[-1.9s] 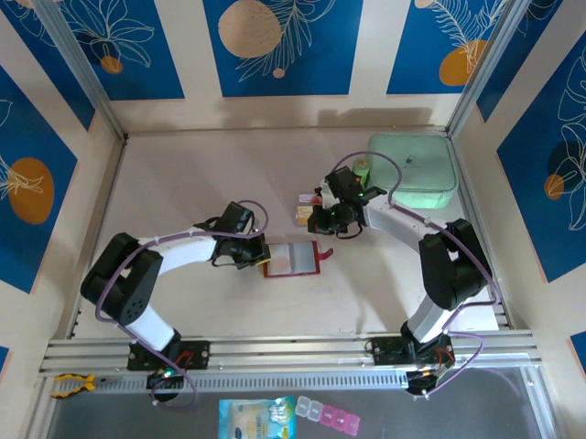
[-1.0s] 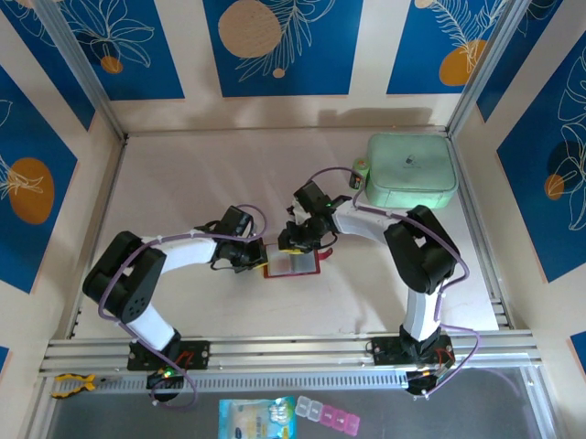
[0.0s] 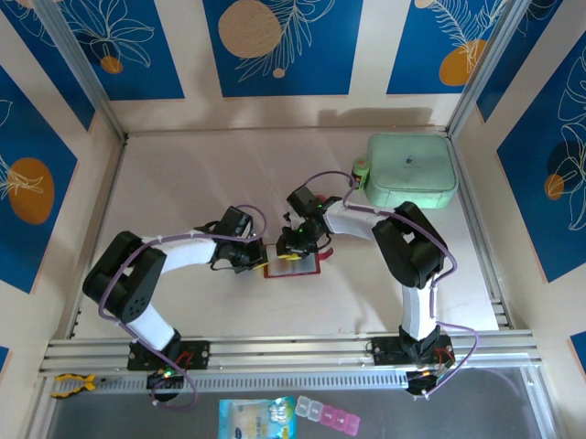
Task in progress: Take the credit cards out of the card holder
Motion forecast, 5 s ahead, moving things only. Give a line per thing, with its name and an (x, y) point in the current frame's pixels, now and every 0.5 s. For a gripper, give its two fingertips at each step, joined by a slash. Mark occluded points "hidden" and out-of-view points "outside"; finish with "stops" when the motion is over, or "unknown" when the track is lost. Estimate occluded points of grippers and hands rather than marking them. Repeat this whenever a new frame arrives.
robot's left gripper: (265, 262)/(266, 262) (265, 262)/(266, 262) (264, 262)/(265, 262) (265, 254)/(268, 253) (271, 254)/(276, 251) (276, 258)/(280, 256) (281, 253)/(284, 251) (294, 246)/(296, 245) (303, 250)/(309, 247) (307, 256)/(313, 253) (308, 253)/(314, 250)
robot's right gripper: (281, 256)/(288, 257) (287, 254)/(294, 255) (290, 256)/(295, 256) (292, 259)/(296, 259) (293, 258)/(296, 258) (293, 258)/(297, 258) (299, 252)/(305, 252) (314, 242)/(320, 243) (317, 243)/(324, 244) stops

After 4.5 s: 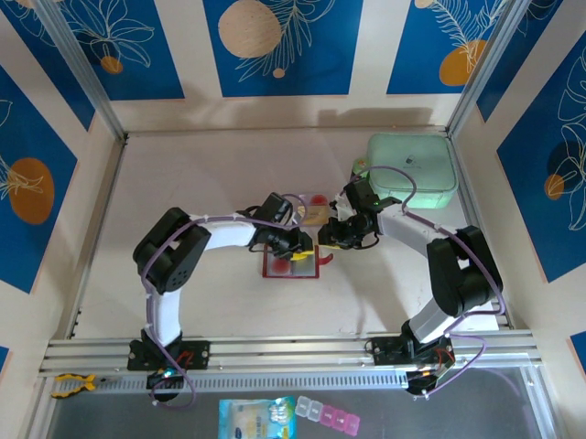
robot's left gripper: (306, 256)/(313, 253) (308, 253)/(314, 250) (297, 236)/(302, 233) (266, 252)/(269, 250) (267, 257)/(270, 255) (267, 257)/(269, 255) (271, 257)/(272, 257) stops
robot's right gripper: (320, 243)/(327, 245) (321, 243)/(327, 245) (315, 246)/(321, 248) (299, 253)/(305, 254) (294, 253)/(300, 254) (290, 255)/(297, 257) stops

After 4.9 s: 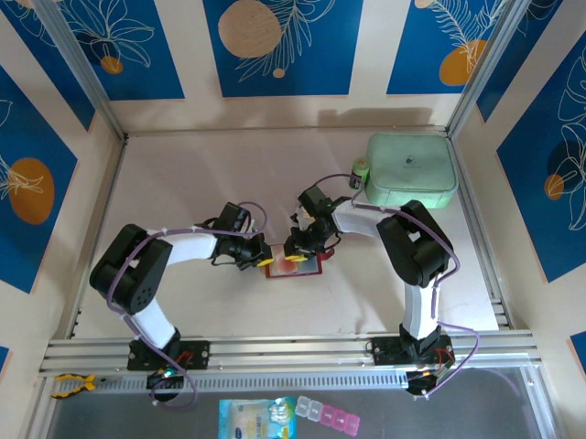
white card with red circle: (286, 260) (286, 260) (286, 260) (285, 260) (285, 260) (286, 259) (296, 255) (307, 247) (311, 224) (316, 200) (317, 192)
robot's right gripper: (288, 258)/(292, 259) (291, 254)/(296, 255) (293, 251)/(298, 252) (292, 254)/(298, 255) (290, 256)/(295, 257) (291, 255)/(293, 256) (302, 251)/(303, 251) (312, 243)/(312, 243) (318, 227)/(319, 227) (322, 197)/(323, 197) (323, 186)/(323, 186)

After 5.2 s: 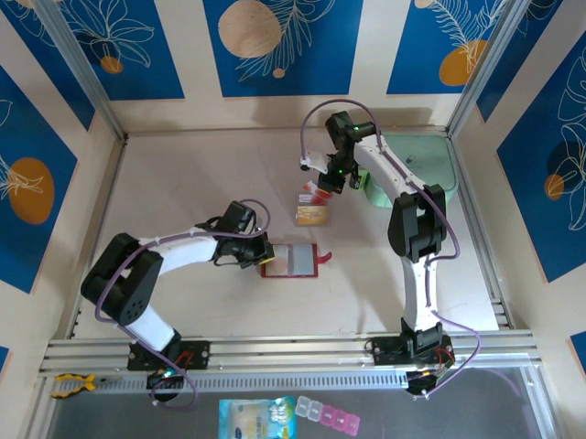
robot's left gripper: (273, 257)/(273, 257) (272, 258)/(273, 258) (268, 256)/(269, 256) (263, 258)/(263, 258) (262, 262)/(263, 262) (263, 263)/(263, 263) (263, 263)/(263, 263) (263, 263)/(263, 263) (262, 263)/(263, 263) (266, 260)/(267, 260) (271, 261)/(276, 259)
robot's right gripper: (323, 188)/(323, 188) (323, 191)/(324, 188) (311, 204)/(311, 203) (299, 236)/(299, 236) (288, 247)/(288, 247) (274, 255)/(279, 255) (274, 260)/(280, 260) (281, 264)/(287, 264) (287, 263)/(293, 263) (289, 264)/(292, 264) (293, 264)/(294, 265)

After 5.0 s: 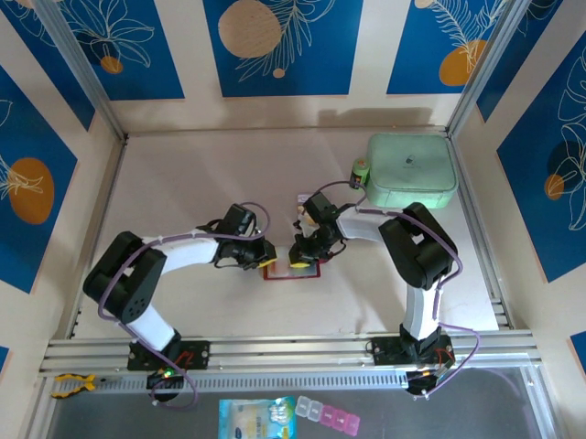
robot's left gripper: (271, 261)/(276, 259) (274, 262)/(278, 260) (279, 259)/(282, 258) (287, 251)/(290, 250) (303, 251)/(306, 249) (306, 251)/(313, 248) (298, 253)/(303, 250) (273, 257)/(277, 255) (271, 258)/(271, 257) (270, 261)/(270, 261) (270, 262)/(270, 262)
robot's right gripper: (293, 264)/(294, 265) (293, 265)/(294, 265) (292, 263)/(295, 264) (299, 248)/(302, 249) (310, 246)/(313, 247) (315, 245)/(319, 246) (307, 248)/(312, 250) (291, 252)/(295, 253) (289, 257)/(294, 258) stops

